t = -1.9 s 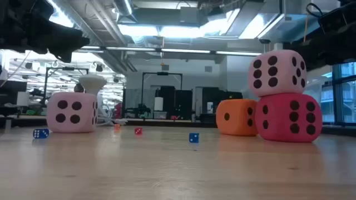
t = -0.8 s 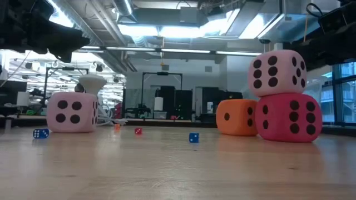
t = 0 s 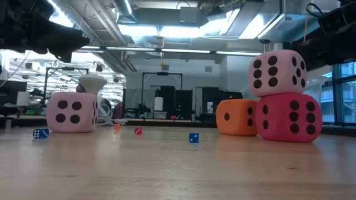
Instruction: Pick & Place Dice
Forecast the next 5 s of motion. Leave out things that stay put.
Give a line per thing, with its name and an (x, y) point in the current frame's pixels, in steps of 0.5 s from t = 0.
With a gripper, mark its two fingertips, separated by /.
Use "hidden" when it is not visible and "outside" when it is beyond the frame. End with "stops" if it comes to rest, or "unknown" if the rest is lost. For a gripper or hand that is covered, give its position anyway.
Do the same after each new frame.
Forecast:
robot's left gripper: (89, 48)/(83, 43) (89, 48)/(83, 43) (89, 47)/(83, 43) (93, 19)/(89, 7) outside outside outside outside outside outside outside
robot's right gripper: (311, 43)/(291, 51) (311, 44)/(291, 50) (278, 46)/(272, 54) outside/(288, 1) outside outside outside outside outside outside outside

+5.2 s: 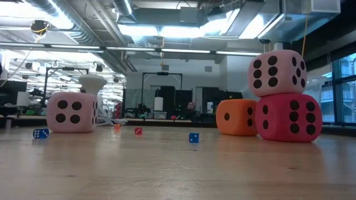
large light pink die: (277, 74) (277, 74) (277, 74) (277, 74) (275, 74) (270, 74) (270, 74) (281, 68) (283, 65) stops
large magenta die: (289, 118) (289, 118) (289, 118) (289, 118) (288, 117) (286, 116) (285, 116) (300, 118) (304, 118) stops
robot's right gripper: outside (297, 22)/(290, 29) (288, 37)/(279, 40) (304, 52)/(269, 50) (292, 71)/(261, 64) (281, 80)/(260, 72) (280, 79)/(265, 74) (285, 62)/(273, 62) (268, 38)/(266, 38) (285, 19)/(289, 21) (282, 47)/(285, 48)

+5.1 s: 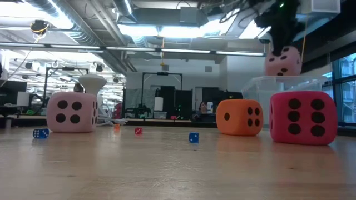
clear plastic bin: (284, 101) (287, 100) (290, 100) (291, 100) stops
robot's right gripper: (277, 56)/(280, 56) (282, 90)/(283, 89) (280, 103)/(282, 102) (281, 100)/(283, 99) (280, 87)/(287, 89) (281, 35)/(284, 46) (332, 2)/(325, 18) outside outside outside outside

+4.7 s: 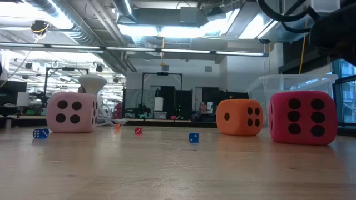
small yellow-green die: hidden hidden hidden hidden hidden hidden hidden hidden (305, 17) (291, 47) (282, 73)
robot's right gripper: outside outside outside outside outside outside outside outside (297, 20)/(300, 22) (280, 48)/(283, 49) (283, 83)/(286, 84)

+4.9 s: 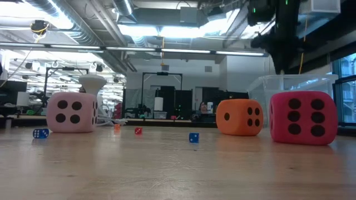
small yellow-green die: (282, 73) hidden hidden hidden (274, 83) (281, 84) (286, 86) hidden hidden hidden hidden
robot's right gripper: (279, 75)/(282, 75) (300, 99)/(303, 99) (297, 100)/(305, 100) (274, 88)/(286, 90) (266, 84)/(275, 87) (282, 88)/(291, 87) (279, 87)/(288, 86) (279, 101)/(287, 101) (280, 105)/(288, 104) (278, 97)/(285, 97) (269, 64)/(276, 68)

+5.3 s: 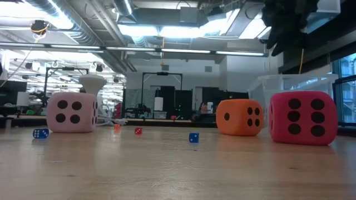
robot's left gripper: outside (100, 28)/(100, 22) (88, 61)/(82, 62) (98, 67)/(94, 73) (81, 80)/(75, 87) (82, 78)/(74, 85) (79, 87)/(67, 94) (86, 88)/(76, 95) (81, 105)/(69, 117) (78, 110)/(67, 122) (69, 108)/(58, 119)
robot's right gripper: (268, 49)/(272, 56) (259, 31)/(263, 40) (257, 3)/(260, 13) (261, 11)/(266, 19) (261, 11)/(266, 20) (261, 10)/(266, 19) (261, 9)/(266, 19) (263, 7)/(267, 17) (265, 5)/(269, 14) stops

